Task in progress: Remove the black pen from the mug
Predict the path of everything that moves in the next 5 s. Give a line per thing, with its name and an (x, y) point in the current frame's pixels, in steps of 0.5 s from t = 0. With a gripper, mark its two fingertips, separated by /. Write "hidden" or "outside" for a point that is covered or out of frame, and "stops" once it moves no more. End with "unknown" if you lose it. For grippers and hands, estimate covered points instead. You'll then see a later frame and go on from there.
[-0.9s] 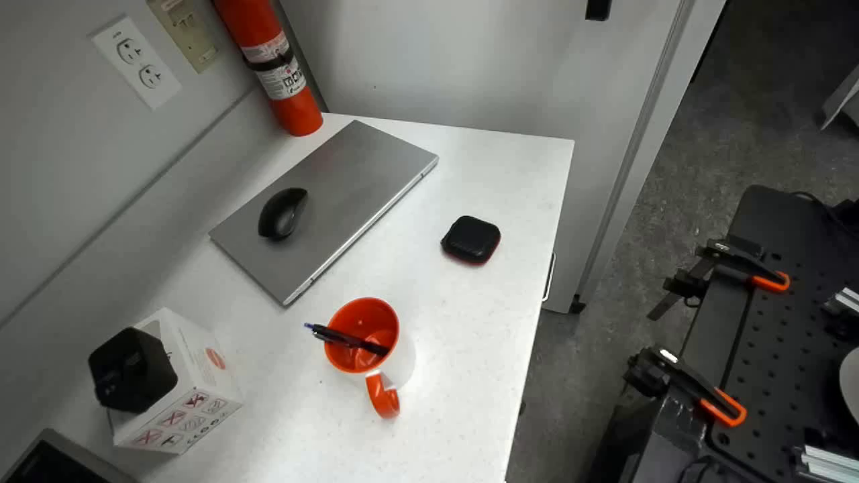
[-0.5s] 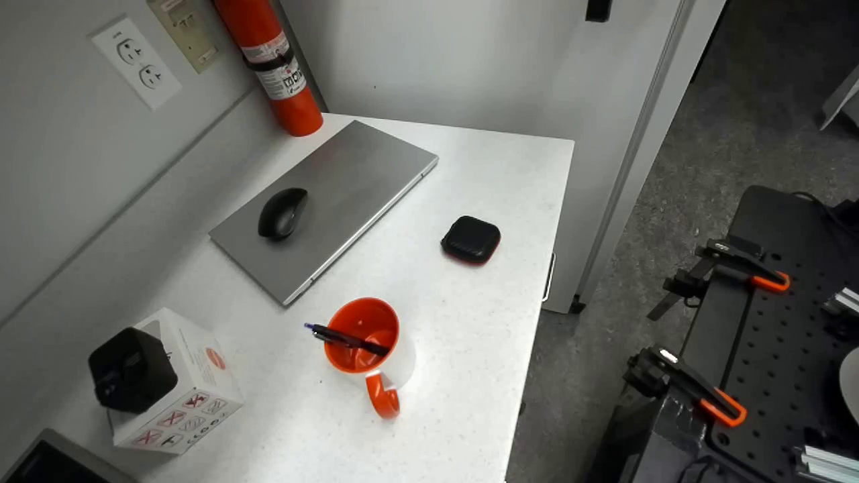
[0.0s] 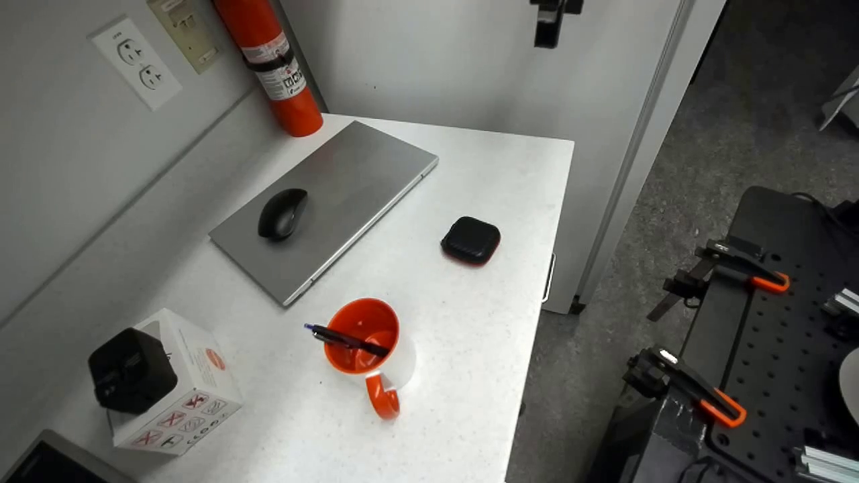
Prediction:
black pen: (350, 341) (350, 341) (350, 341) (350, 341) (350, 341) (350, 341) (350, 341) (349, 339) (342, 325) (332, 287) (322, 248)
black robot gripper: (546, 44)/(552, 16) (492, 102)/(501, 66) (438, 159)/(450, 117) (357, 238)/(373, 187) (298, 290)/(317, 234) (303, 319)/(321, 262) (313, 369)/(324, 309) (314, 363)/(320, 322) (305, 334)/(308, 323) (285, 288)/(289, 278) (264, 242)/(270, 233)

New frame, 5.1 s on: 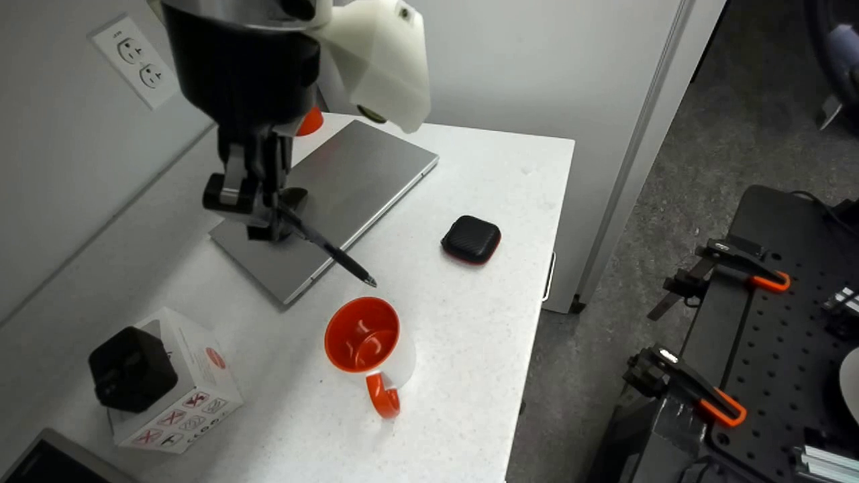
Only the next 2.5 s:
black pen: (321, 243) (378, 262) (426, 279) (421, 285) (415, 291) (412, 294)
black robot gripper: (262, 236)/(267, 227) (329, 256)/(333, 246) (387, 272)/(390, 262) (376, 273)/(389, 253) (365, 273)/(387, 244) (360, 274)/(387, 239)

